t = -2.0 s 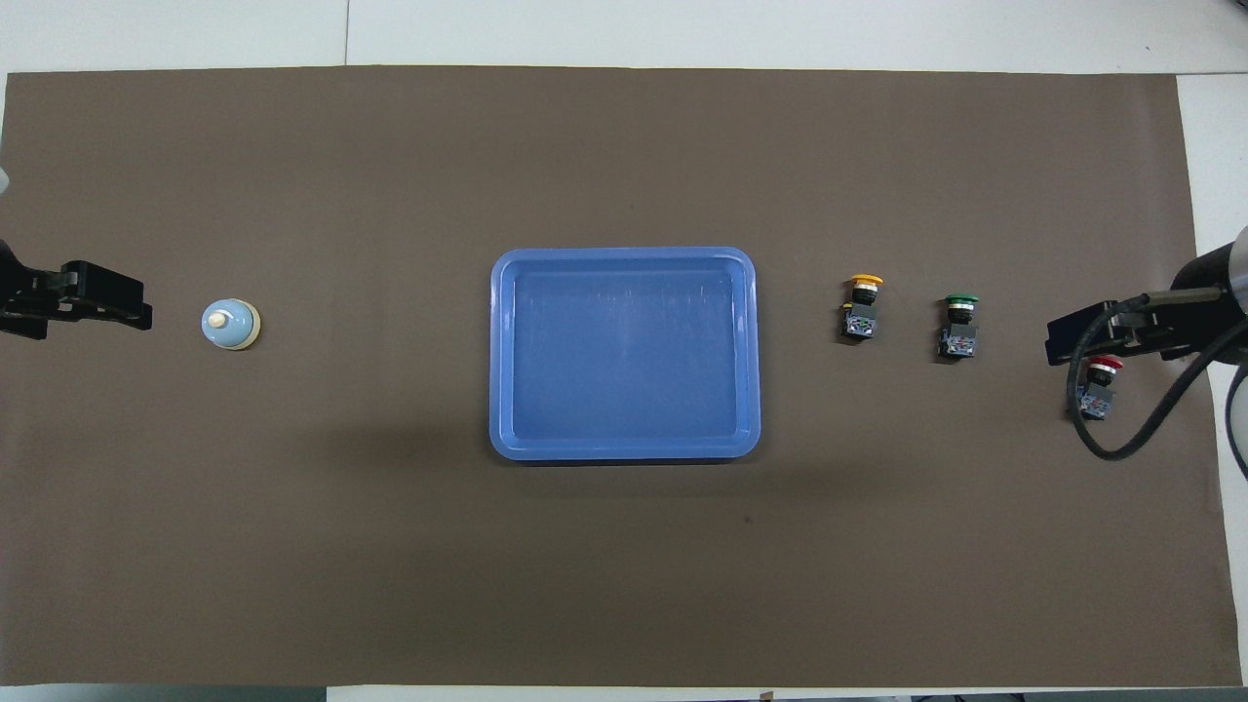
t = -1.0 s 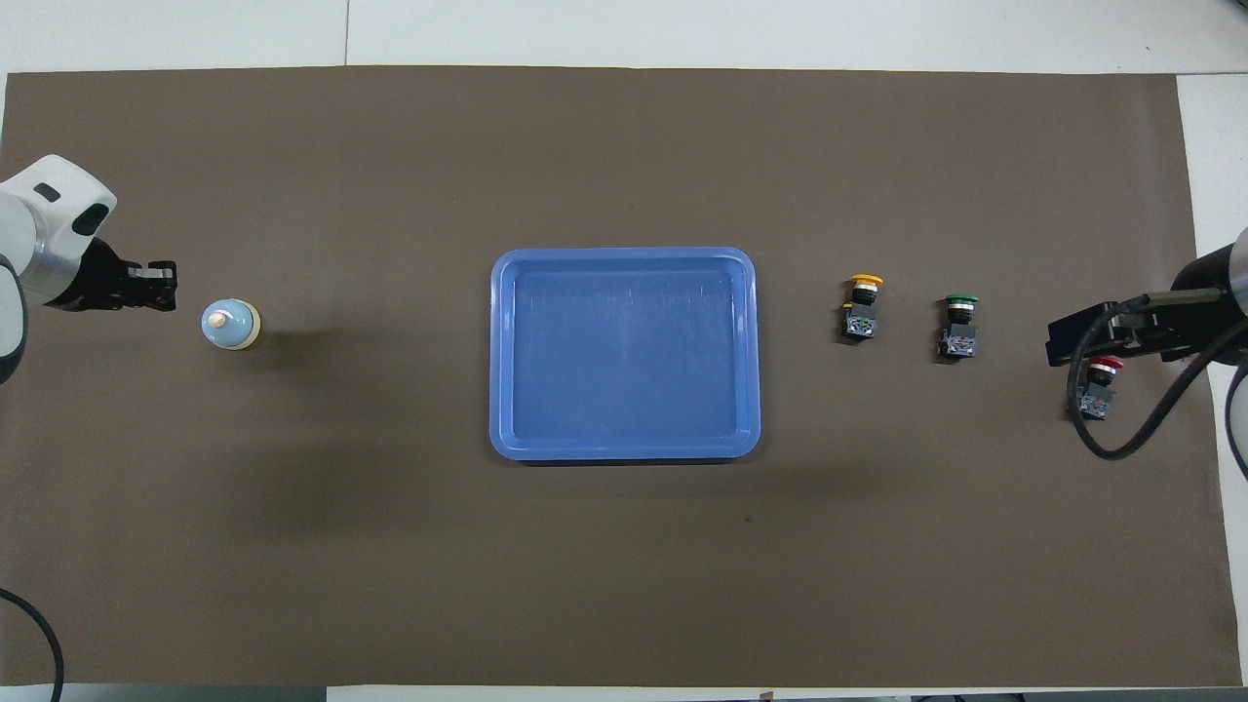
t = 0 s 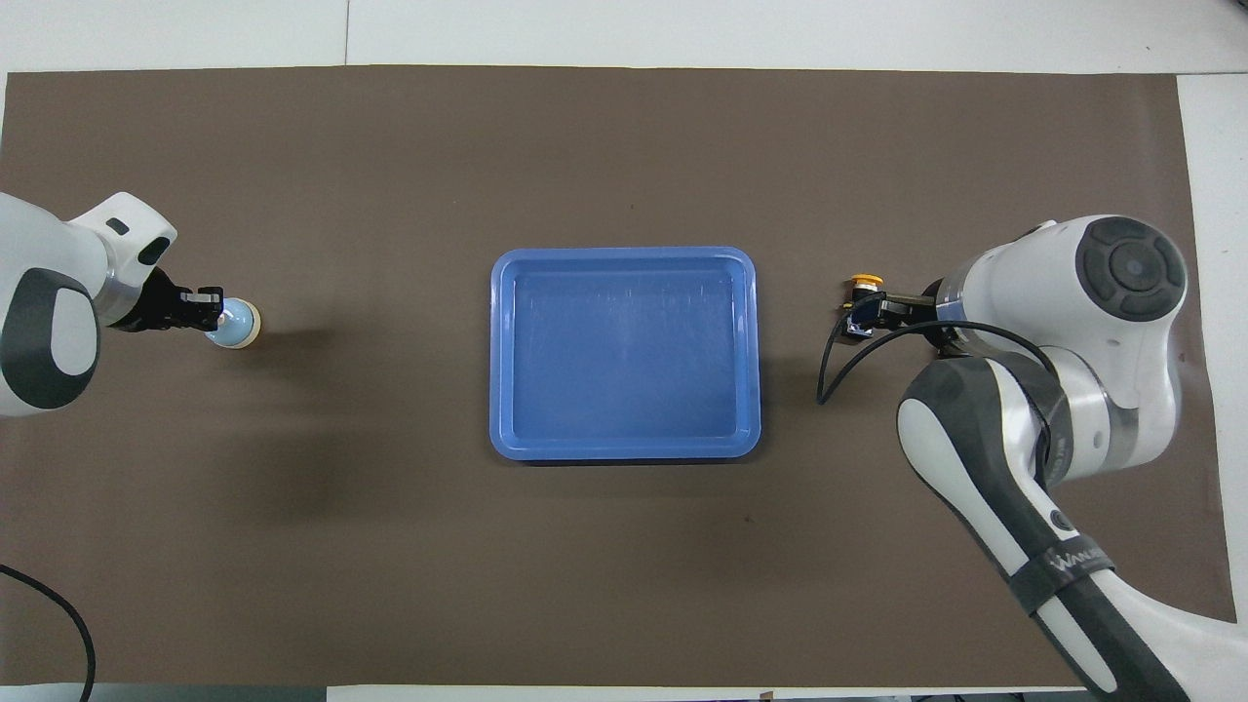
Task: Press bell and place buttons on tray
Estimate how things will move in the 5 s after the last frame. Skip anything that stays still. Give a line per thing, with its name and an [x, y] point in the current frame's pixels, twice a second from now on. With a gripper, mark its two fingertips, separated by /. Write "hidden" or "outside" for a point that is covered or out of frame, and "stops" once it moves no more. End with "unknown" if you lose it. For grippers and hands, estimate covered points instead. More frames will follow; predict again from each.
yellow push button: [862, 308] [862, 308] [863, 308] [865, 307] [857, 295] hidden hidden hidden [702, 361] stops
robot's left gripper: [208, 319]/[207, 319] [138, 306]/[136, 306] [134, 349]/[56, 359] [150, 345]/[47, 354] [142, 346]/[38, 355] stops
robot's right gripper: [943, 333]/[869, 320] [914, 338]/[846, 326] [895, 331]/[832, 322] [880, 316]/[845, 310] [872, 304]/[842, 300] [723, 336]/[689, 332] [708, 360]/[678, 356] [718, 370]/[683, 364] [798, 339]/[728, 317] [985, 298]/[908, 282] [1001, 331]/[932, 319]

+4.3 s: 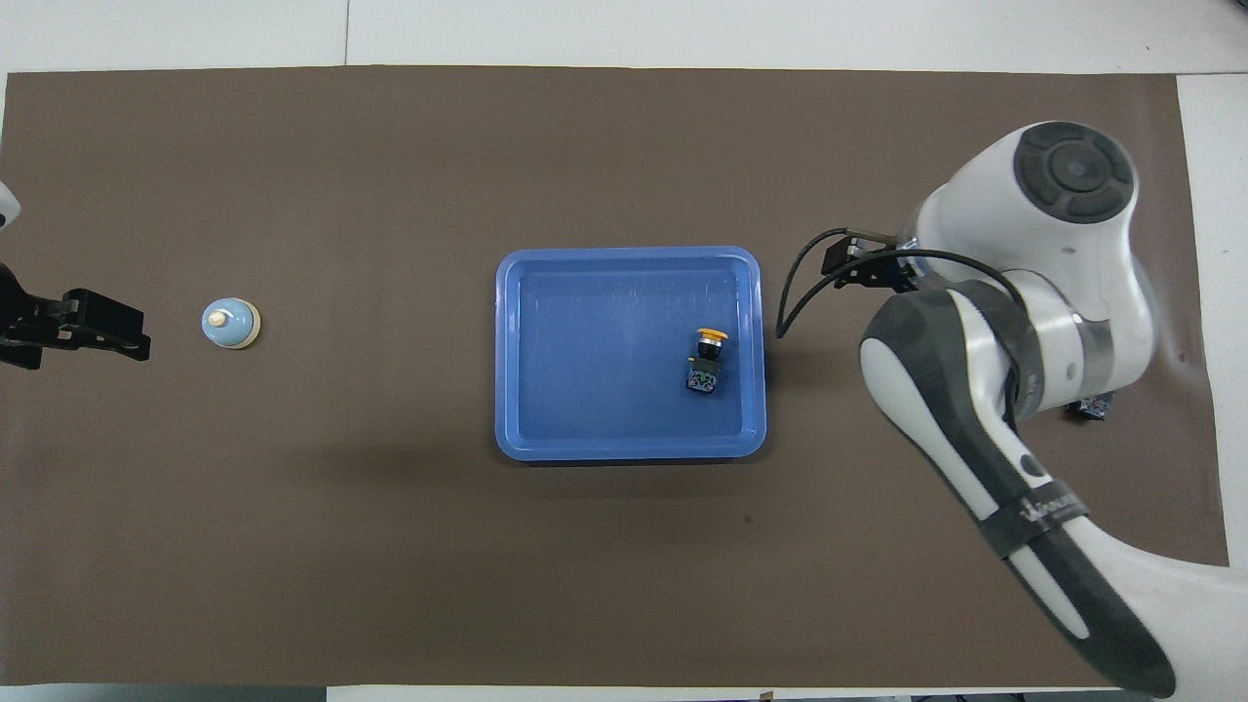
green push button: hidden [957, 328] [957, 328] [951, 321] [847, 307] hidden hidden [630, 361] stops
robot's right gripper: [923, 301]/[846, 280] [1017, 318]/[946, 305] [987, 343]/[925, 334] [966, 335]/[938, 331] [883, 306]/[851, 298] [708, 355]/[676, 346] [643, 376]/[615, 368] [683, 363]/[627, 343] [905, 307]/[827, 282] [1137, 327]/[1056, 312] [1189, 398]/[1114, 381]

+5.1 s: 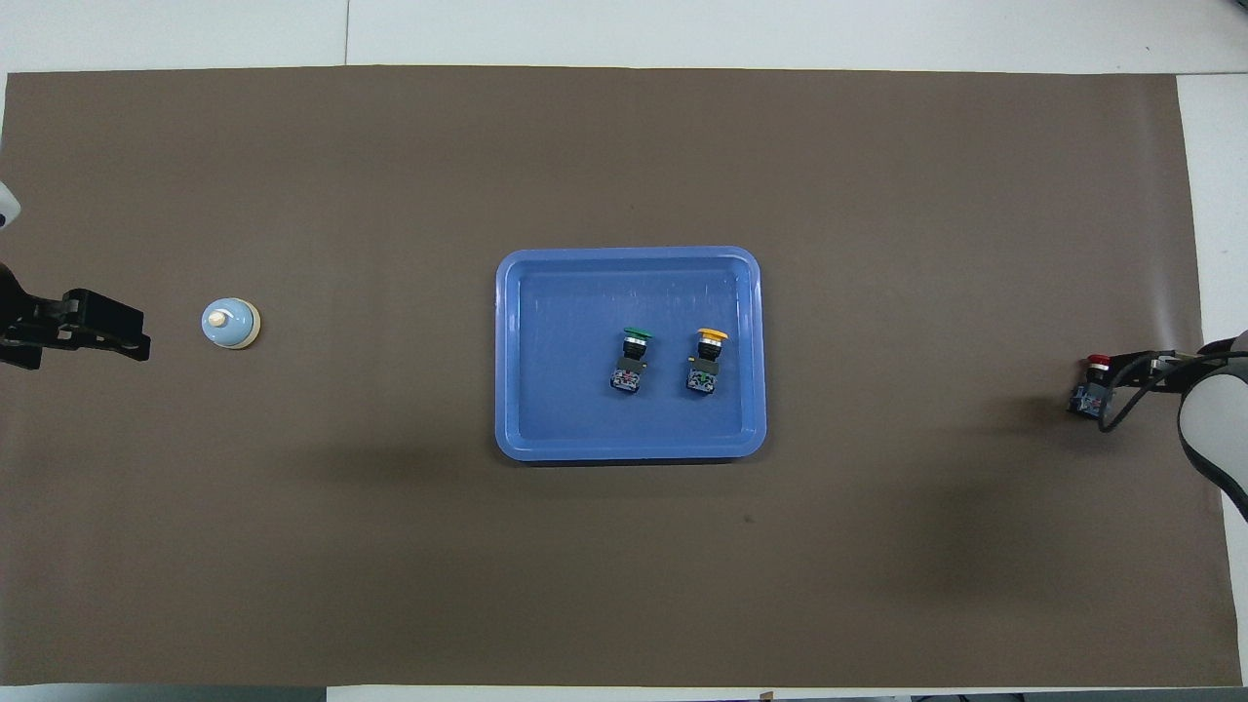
red push button: [1096, 388] [1096, 388] [1096, 388] [1096, 388] [1091, 387] [1085, 386] [1025, 347] [811, 307] [630, 310] hidden hidden
robot's right gripper: [1185, 396]/[1110, 379] [1192, 389]/[1118, 368] [1157, 391]/[1087, 367] [1131, 388]/[1065, 364] [1118, 389]/[1057, 366] [1093, 389]/[1065, 379] [1029, 327]/[999, 316] [774, 322]/[741, 310] [611, 336]/[582, 325] [578, 351]/[550, 343] [586, 352]/[545, 339]

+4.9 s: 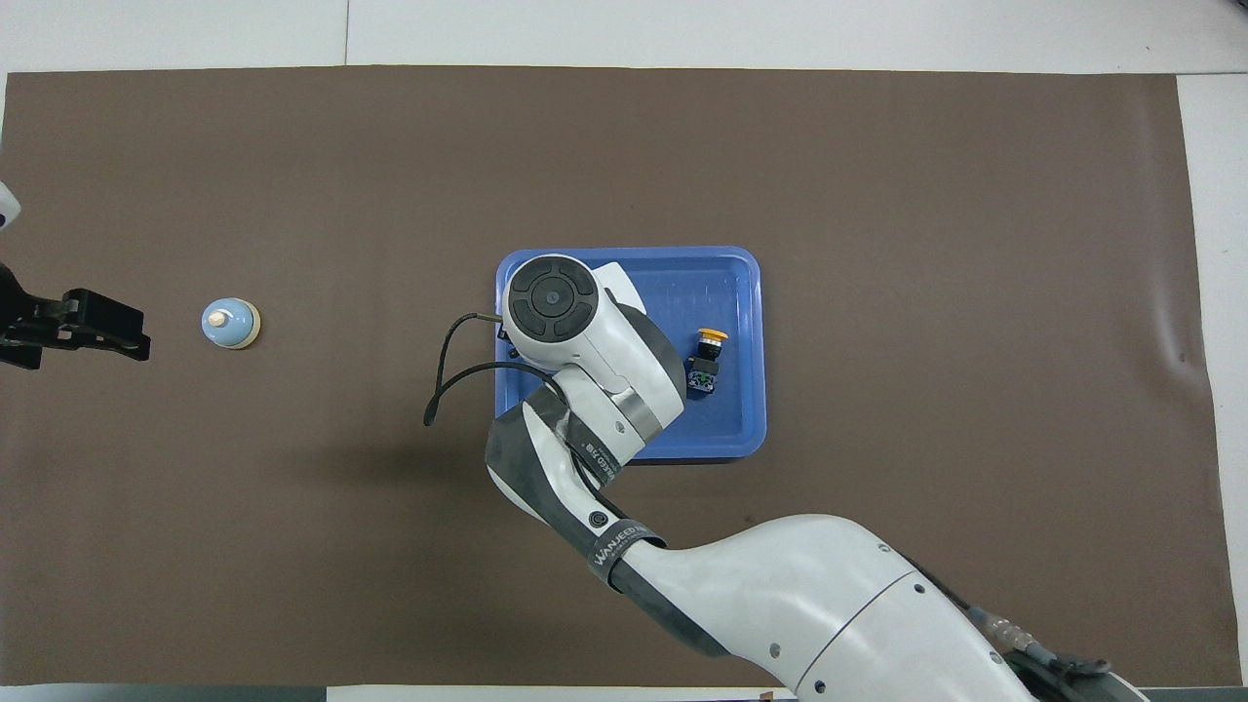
robot's left gripper: [137, 346]/[33, 356] [137, 346]/[33, 356] [137, 346]/[33, 356] [137, 346]/[33, 356] [137, 346]/[33, 356] [137, 346]/[33, 356] [137, 346]/[33, 356] [137, 346]/[33, 356] [137, 346]/[33, 356] [126, 327]/[64, 336] [155, 318]/[154, 318]
robot's right gripper: [579, 354]/[547, 345] [669, 311]/[604, 279] [844, 249]/[769, 220] [1054, 251]/[962, 243] [1191, 342]/[1082, 339] [1197, 342]/[1088, 339] stops

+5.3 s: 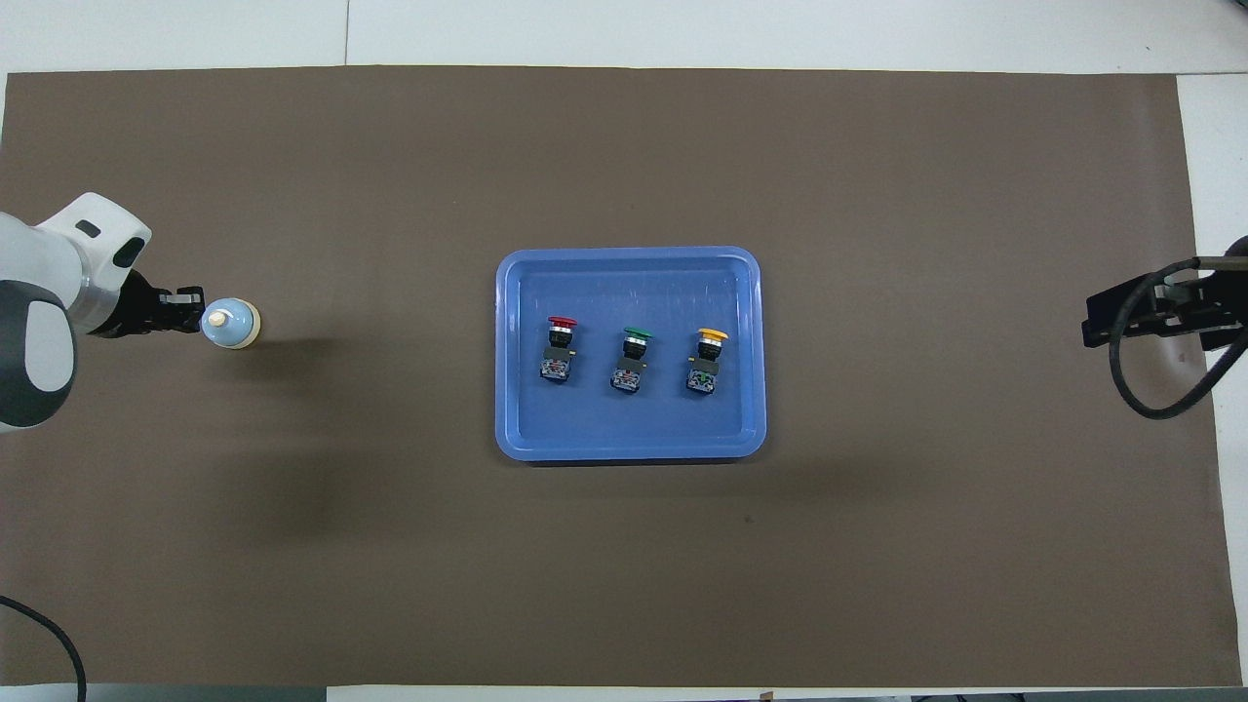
robot's left gripper: [193, 320]/[193, 321] [207, 324]/[206, 324] [208, 320]/[203, 321] [188, 334]/[111, 345] [174, 366]/[74, 379] [169, 363]/[68, 377] [163, 357]/[61, 372] [158, 347]/[53, 361] [154, 338]/[50, 348] stops

